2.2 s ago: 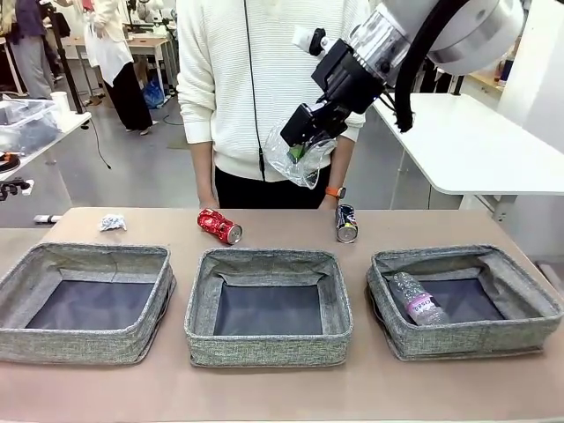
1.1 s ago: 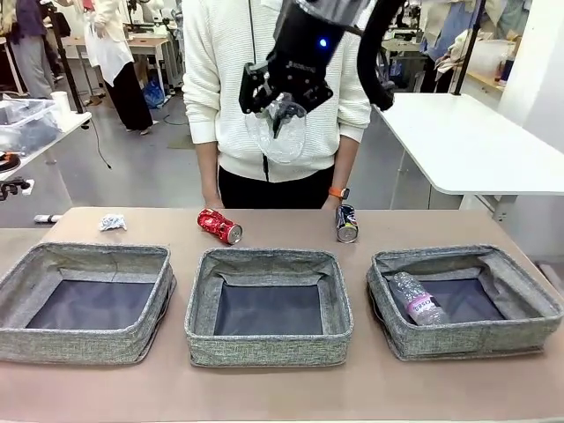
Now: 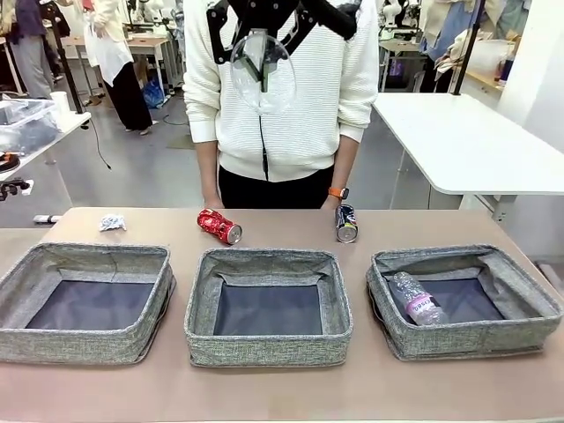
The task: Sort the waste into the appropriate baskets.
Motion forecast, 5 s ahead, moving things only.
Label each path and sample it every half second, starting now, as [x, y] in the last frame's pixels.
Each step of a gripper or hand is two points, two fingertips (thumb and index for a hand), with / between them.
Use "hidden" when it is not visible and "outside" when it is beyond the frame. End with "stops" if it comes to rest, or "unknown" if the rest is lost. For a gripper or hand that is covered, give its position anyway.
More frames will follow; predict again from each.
clear plastic cup: [264, 74] [264, 74] [264, 74] [264, 74] [264, 74] [264, 75] [305, 93] [452, 170] [500, 238] [493, 245] [472, 266]
hand on the right: [321, 217]/[326, 227] [321, 217]/[326, 227] [321, 215]/[325, 226] [323, 204]/[335, 216] [376, 196]/[407, 214] [387, 197]/[425, 218] stops
robot's right gripper: [261, 89]/[258, 89] [261, 88]/[258, 88] [261, 88]/[258, 88] [261, 88]/[258, 88] [261, 88]/[258, 88] [261, 89]/[258, 89] [288, 104]/[285, 104] [445, 179]/[442, 179] [493, 237]/[491, 237] [486, 245]/[483, 244] [492, 250]/[471, 238]

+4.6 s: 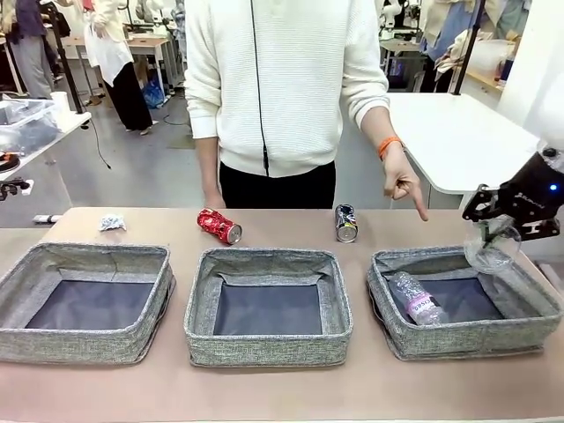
clear plastic cup: [492, 247] [467, 270] [452, 283] [446, 286] stops
hand on the left: [225, 211]/[216, 222] [224, 211]/[215, 222] [221, 213]/[212, 224] [213, 215]/[205, 226] [205, 217]/[197, 227] [207, 217]/[199, 227] [210, 216]/[202, 227] [220, 214]/[212, 225] [215, 207]/[206, 218] [190, 198]/[174, 209] [165, 188]/[142, 200]
hand on the right: [388, 197]/[426, 220] [386, 196]/[425, 220] [377, 189]/[412, 206] [344, 198]/[366, 210] [307, 213]/[313, 224] [307, 214]/[313, 225] [309, 215]/[315, 226] [317, 216]/[323, 227] stops
robot's right gripper: [491, 248]/[478, 240] [498, 251]/[467, 234] [508, 250]/[460, 224] [446, 211]/[408, 173] [421, 145]/[426, 73] [462, 217]/[464, 156] [455, 198]/[464, 130] stops

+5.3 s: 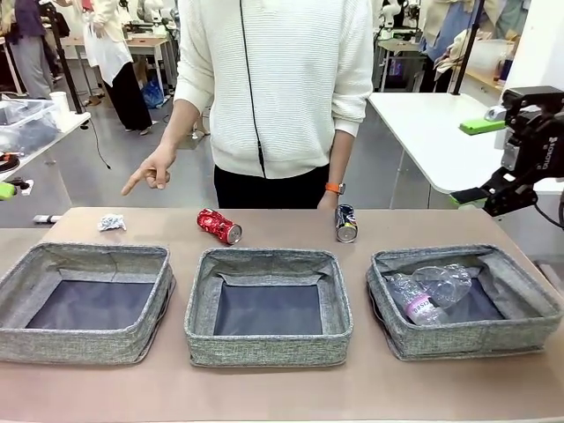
crumpled white paper: [113, 223] [113, 223] [113, 223] [113, 223] [113, 223] [113, 223] [113, 223] [116, 223] [122, 222] [120, 223] [93, 220]
hand on the left: [150, 182]/[123, 194] [150, 183]/[123, 194] [151, 184]/[124, 195] [152, 184]/[125, 196] [153, 185]/[126, 198] [154, 186]/[128, 198] [156, 186]/[130, 198] [157, 185]/[131, 197] stops
robot's left gripper: [5, 195]/outside [50, 210]/[8, 201] [62, 224]/[23, 216] [82, 222]/[51, 221] [105, 212]/[75, 212] [122, 221]/[93, 220] [121, 224]/[97, 223] [113, 227]/[108, 226] [112, 226]/[109, 226] [110, 227]/[109, 227] [86, 232]/[84, 232]

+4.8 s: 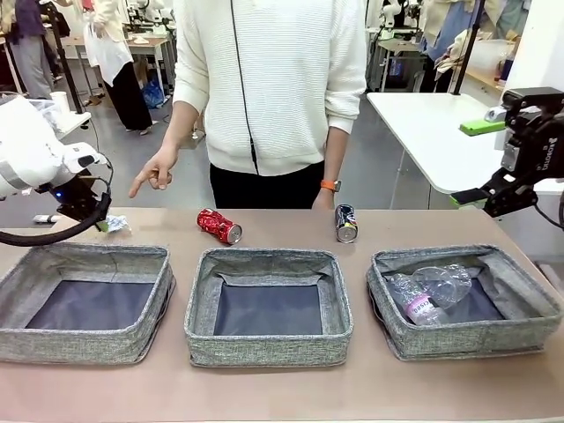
crumpled white paper: [115, 224] [74, 211] [82, 180] [93, 157] [148, 144] [228, 153] [253, 145] [261, 100] [267, 73] stops
hand on the left: [154, 184]/[130, 197] [162, 192]/[144, 199] [176, 208]/[164, 211] [191, 211]/[182, 220] [194, 211]/[186, 221] [211, 210]/[203, 221] [223, 210]/[215, 220] stops
hand on the right: [312, 212]/[317, 223] [299, 211]/[305, 222] [291, 209]/[298, 219] [295, 211]/[302, 221] [302, 211]/[308, 221] [321, 212]/[326, 223] [329, 211]/[334, 222] [327, 213]/[332, 223] stops
robot's left gripper: [103, 227]/[101, 227] [50, 211]/[47, 211] [68, 189]/[67, 191] [56, 170]/[54, 172] [130, 151]/[127, 152] [214, 153]/[210, 153] [236, 142]/[231, 141] [256, 104]/[252, 105] [253, 66]/[248, 67] stops

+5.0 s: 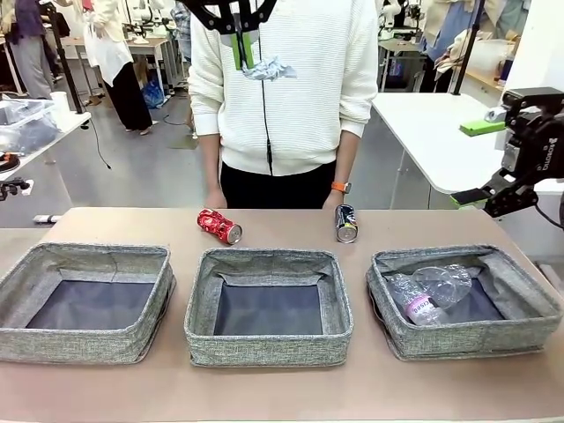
crumpled white paper: [269, 71] [269, 71] [269, 71] [269, 71] [270, 76] [274, 113] [270, 187] [267, 261] [264, 321] [267, 328] [270, 333]
hand on the left: [226, 211]/[218, 221] [243, 202]/[241, 216] [258, 199]/[259, 216] [264, 211]/[257, 235] [264, 212]/[257, 236] [262, 214]/[254, 238] [261, 214]/[253, 238] [260, 214]/[253, 237] [255, 214]/[248, 235] [234, 211]/[227, 227] [216, 209]/[209, 221]
hand on the right: [323, 213]/[328, 224] [323, 213]/[328, 223] [323, 212]/[329, 222] [327, 210]/[332, 220] [327, 211]/[332, 221] [326, 212]/[331, 222] [326, 213]/[331, 223] [325, 213]/[331, 224] [324, 214]/[329, 225] [317, 214]/[323, 224] [310, 213]/[316, 224]
robot's left gripper: [254, 67]/[249, 68] [254, 67]/[249, 68] [254, 67]/[249, 68] [254, 67]/[249, 68] [254, 67]/[249, 68] [260, 123]/[256, 123] [247, 270]/[243, 271] [263, 283]/[255, 285] [275, 274]/[246, 278] [283, 265]/[235, 272] [264, 224]/[213, 238]

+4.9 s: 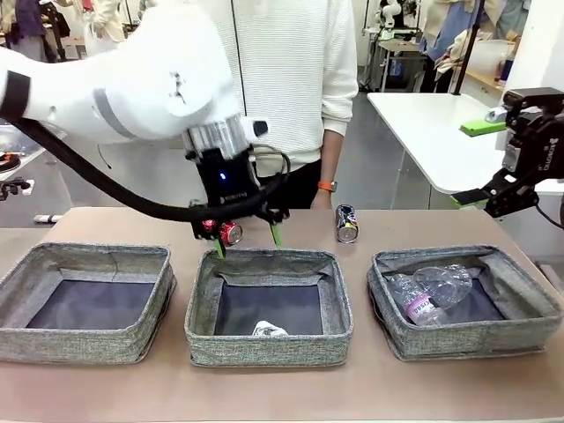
hand on the left: [218, 209]/[211, 220] [212, 211]/[204, 222] [206, 213]/[198, 224] [200, 215]/[192, 226] [214, 214]/[206, 224] [222, 213]/[213, 223] stops
hand on the right: [311, 213]/[317, 224] [307, 213]/[313, 223] [302, 212]/[309, 223] [298, 211]/[305, 222] [304, 209]/[314, 215] [316, 187]/[334, 201] [326, 174]/[349, 196] [326, 175]/[349, 197] stops
robot's left gripper: [277, 241]/[226, 253] [117, 148]/[87, 186] [9, 123]/[15, 183] stops
robot's right gripper: [457, 200]/[465, 132] [457, 200]/[465, 133] [457, 200]/[465, 133] [457, 200]/[465, 133] [457, 200]/[465, 133] [457, 200]/[465, 133] [457, 200]/[465, 133] [454, 209]/[452, 147] [453, 219]/[412, 189] [456, 222]/[409, 200] [423, 223]/[386, 207]

